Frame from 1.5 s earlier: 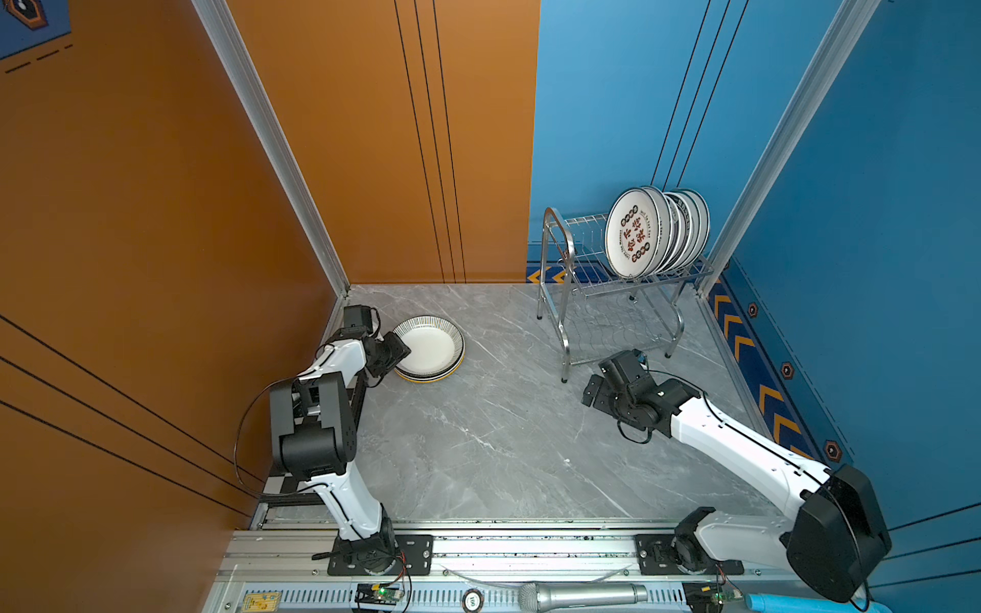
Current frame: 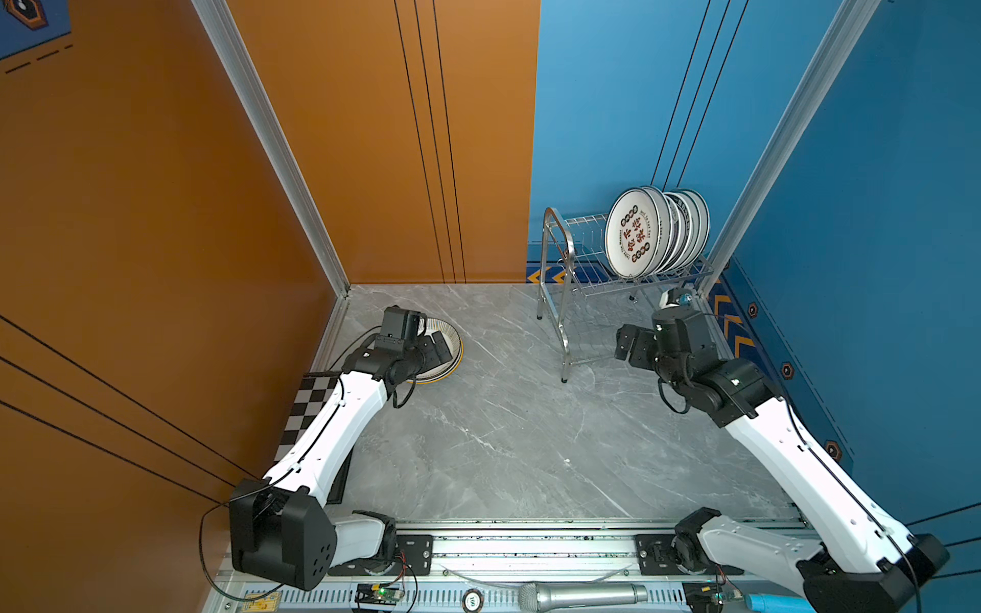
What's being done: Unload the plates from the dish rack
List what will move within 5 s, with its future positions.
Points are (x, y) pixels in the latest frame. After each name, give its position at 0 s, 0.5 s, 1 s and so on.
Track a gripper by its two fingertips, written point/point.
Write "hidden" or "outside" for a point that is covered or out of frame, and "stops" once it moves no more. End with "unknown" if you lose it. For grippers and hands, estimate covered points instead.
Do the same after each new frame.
white plate with red characters: (633, 233) (633, 233) (633, 233) (633, 233) (632, 233) (629, 233) (625, 233) (624, 230) (636, 215) (666, 206) (649, 280)
robot's left gripper: (410, 364)/(445, 347) (407, 354)/(447, 342) (410, 361)/(450, 351) (414, 365)/(453, 354) (415, 365)/(454, 355) (414, 366)/(453, 356) (411, 371)/(450, 359) (412, 373)/(451, 362) (411, 386)/(449, 371) (401, 385)/(439, 369) (400, 391)/(438, 376)
robot's right gripper: (621, 333)/(667, 343) (652, 246)/(706, 254) (617, 234)/(664, 240) (621, 234)/(668, 240) (618, 239)/(658, 244) (635, 242)/(653, 244) (643, 245)/(647, 245) (647, 244)/(649, 244) (658, 225)/(660, 226) (702, 234)/(704, 235) (722, 330)/(725, 331)

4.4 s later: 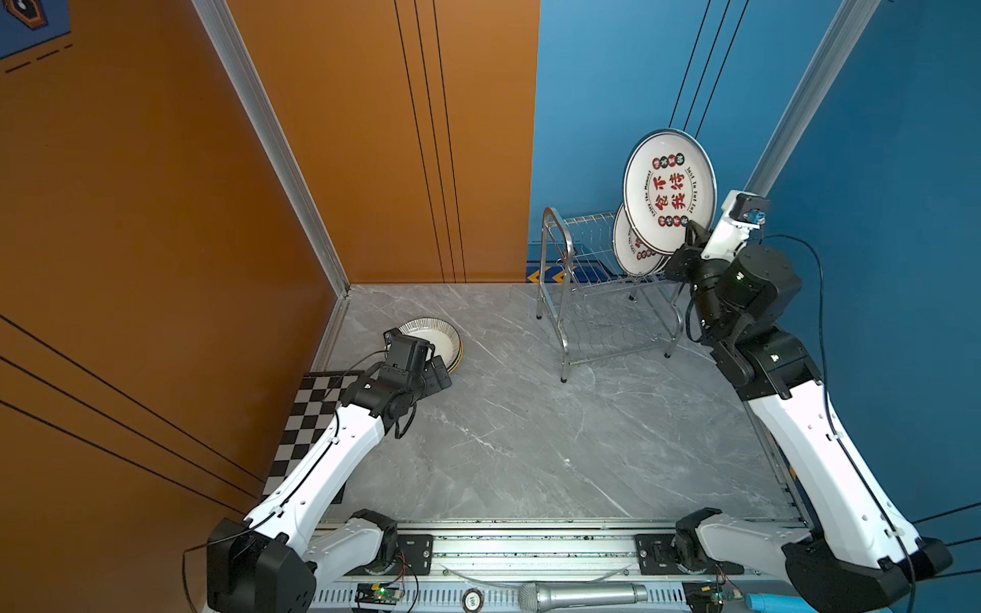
white plate with red characters: (670, 192) (652, 265) (635, 339) (614, 398) (579, 397) (544, 396) (520, 395) (513, 394) (520, 395) (495, 402) (491, 403)
robot's left gripper: (404, 385)/(442, 370) (398, 389)/(437, 375) (418, 390)/(454, 377) (453, 400)/(488, 392) (479, 412)/(509, 405) (481, 420)/(507, 413) (486, 415)/(500, 410) (487, 415)/(493, 413) (491, 408)/(493, 408) (468, 414)/(470, 413) (455, 418)/(457, 417)
robot's right gripper: (693, 224)/(695, 225) (716, 313)/(719, 314) (701, 392)/(703, 393) (627, 420)/(628, 421) (580, 415)/(581, 416) (556, 415)/(557, 416) (540, 415)/(540, 416) (535, 413)/(536, 415) (532, 413)/(539, 423) (553, 399)/(570, 412) (600, 402)/(627, 417)

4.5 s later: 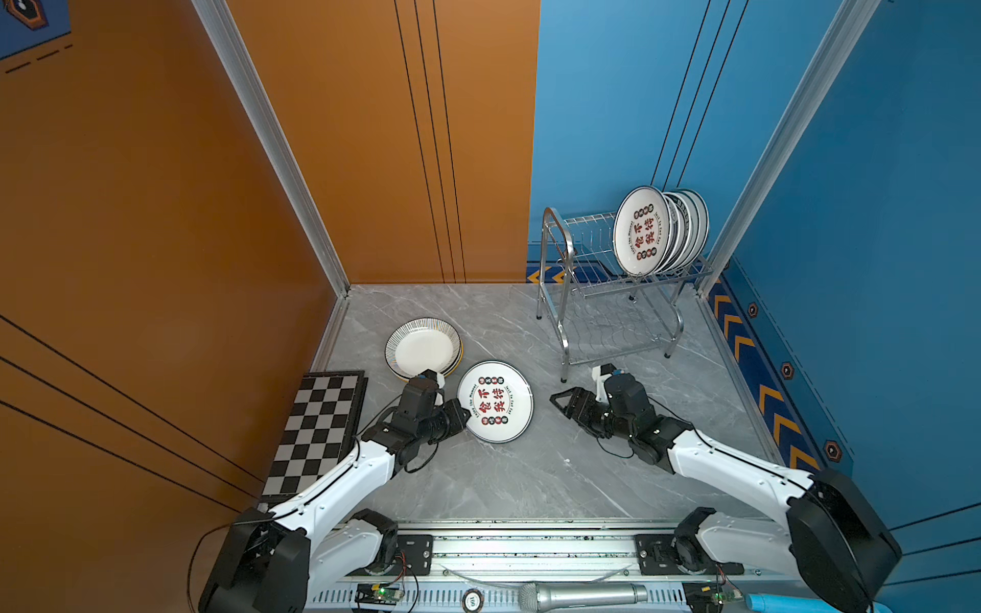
robot's left gripper: (468, 414)/(470, 413) (455, 418)/(457, 417) (458, 421)/(460, 420) (458, 426)/(461, 423) (456, 431)/(466, 423) (443, 432)/(460, 418) (412, 444)/(435, 423) (399, 438)/(426, 413) stops
robot's right gripper: (553, 399)/(570, 412) (600, 402)/(627, 417) (606, 399)/(637, 414) (607, 389)/(640, 404) (609, 384)/(644, 399) (614, 378)/(649, 394) (622, 357)/(661, 369) (636, 310)/(684, 317) (641, 268)/(692, 276) (632, 250)/(679, 259) (631, 249)/(672, 258)

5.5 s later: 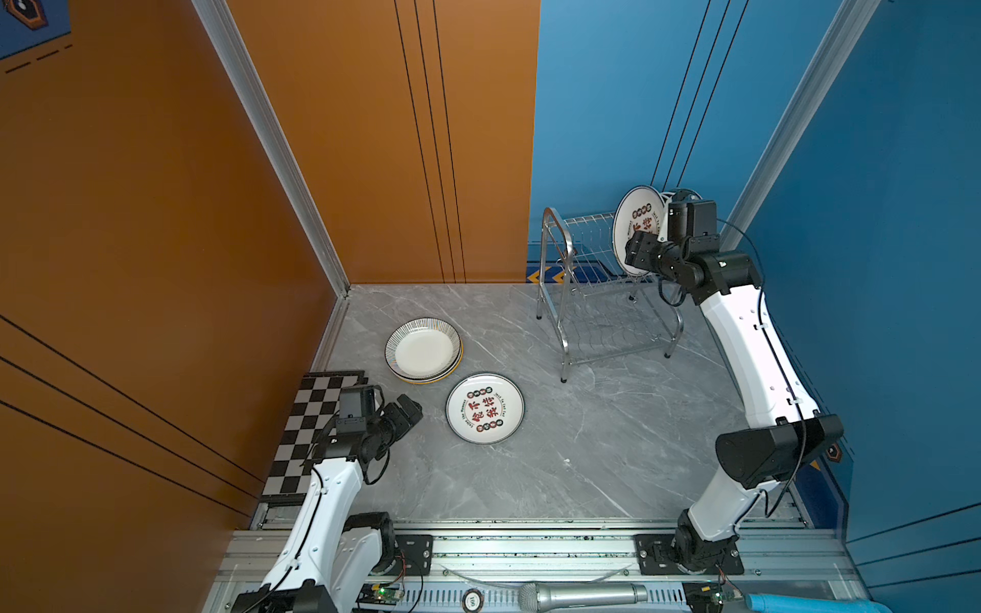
white plate with red characters: (641, 231) (635, 231) (632, 231) (635, 227) (647, 211) (696, 191) (730, 249) (663, 345) (586, 383) (541, 397) (503, 407)
robot's left gripper: (393, 434)/(420, 407) (399, 434)/(424, 407) (398, 428)/(422, 401) (404, 427)/(427, 399) (410, 426)/(436, 402) (415, 424)/(443, 403) (434, 420)/(463, 404) (448, 417)/(478, 405) (463, 416)/(492, 406) (474, 415)/(498, 406) (476, 418)/(494, 411)
robot's right gripper: (630, 245)/(661, 253) (636, 243)/(655, 246) (641, 246)/(651, 248) (659, 241)/(661, 242) (659, 235)/(661, 236) (718, 195)/(721, 196) (766, 287)/(768, 288) (670, 378)/(671, 379) (601, 403)/(602, 404) (551, 415)/(552, 416) (519, 425)/(520, 426)

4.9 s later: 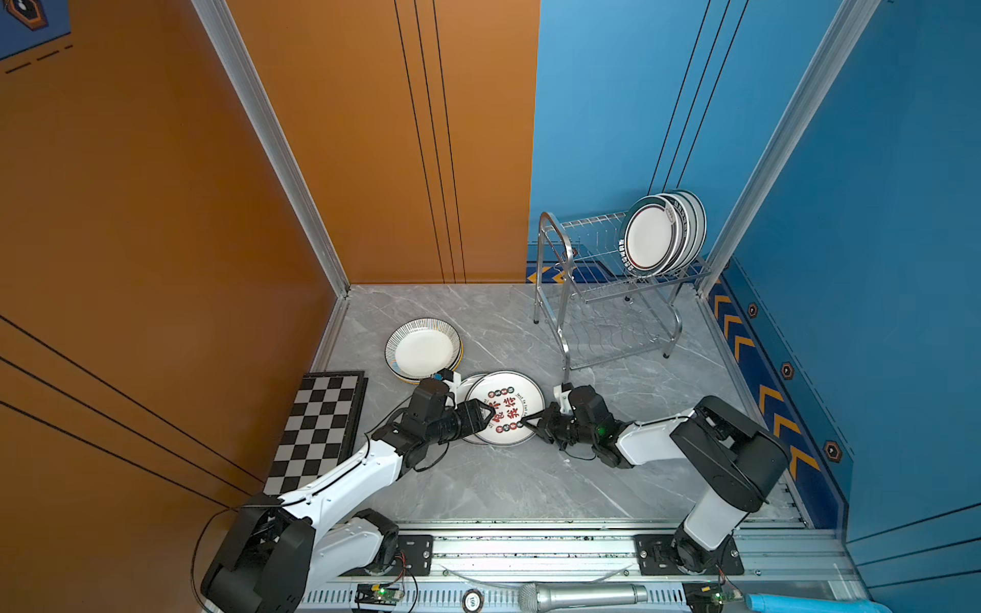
white plate with red characters: (504, 408) (498, 404) (497, 400) (489, 398) (487, 395) (486, 395) (484, 398) (476, 401) (473, 407) stops
robot's left gripper: (476, 418)/(495, 411) (469, 415)/(487, 408) (449, 426)/(467, 417) (457, 417)/(467, 411) (459, 410)/(463, 408) (462, 404)/(463, 403) (452, 406)/(453, 405) (445, 410)/(447, 409) (443, 419)/(444, 418) stops
robot's right gripper: (523, 422)/(524, 423) (516, 416)/(517, 418) (516, 414)/(517, 415) (508, 414)/(509, 415) (506, 409)/(507, 411) (501, 410)/(507, 419) (512, 402)/(524, 413) (542, 397)/(563, 407) (575, 393)/(603, 405) (576, 392)/(611, 406) (577, 391)/(612, 405)

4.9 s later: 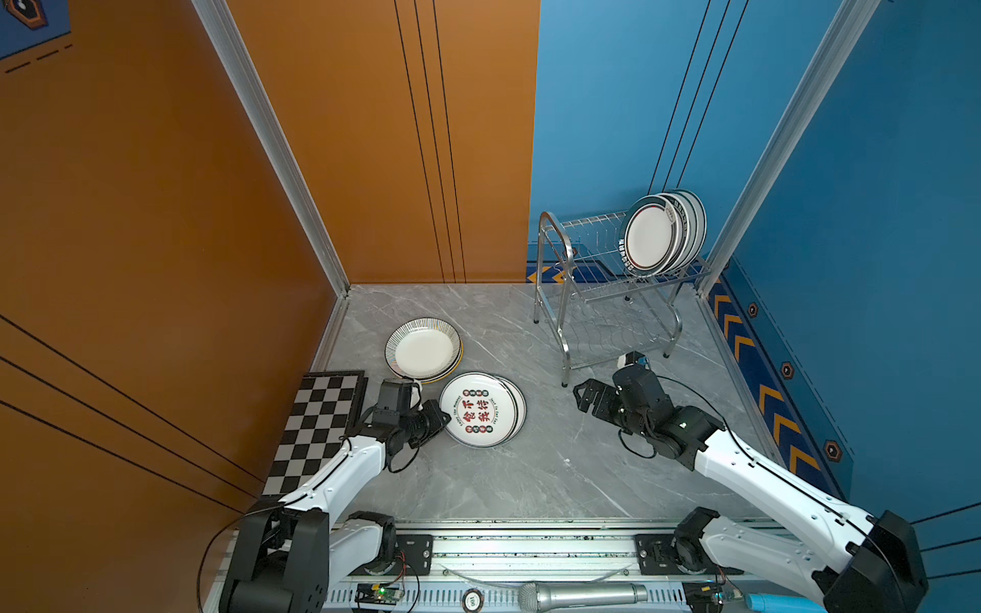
robot's left gripper: (449, 419)/(450, 418) (446, 427)/(454, 422) (444, 425)/(457, 418) (445, 425)/(463, 418) (446, 425)/(469, 419) (446, 423)/(477, 416) (436, 421)/(473, 414) (432, 408)/(469, 400) (431, 405)/(468, 395) (424, 401)/(462, 389) (413, 398)/(451, 385)
robot's right gripper: (577, 391)/(612, 405) (577, 391)/(612, 405) (580, 391)/(615, 405) (584, 392)/(618, 407) (585, 394)/(620, 409) (586, 395)/(621, 409) (606, 373)/(645, 384) (655, 275)/(700, 291) (644, 240)/(682, 257) (641, 241)/(678, 258) (635, 242)/(672, 257)

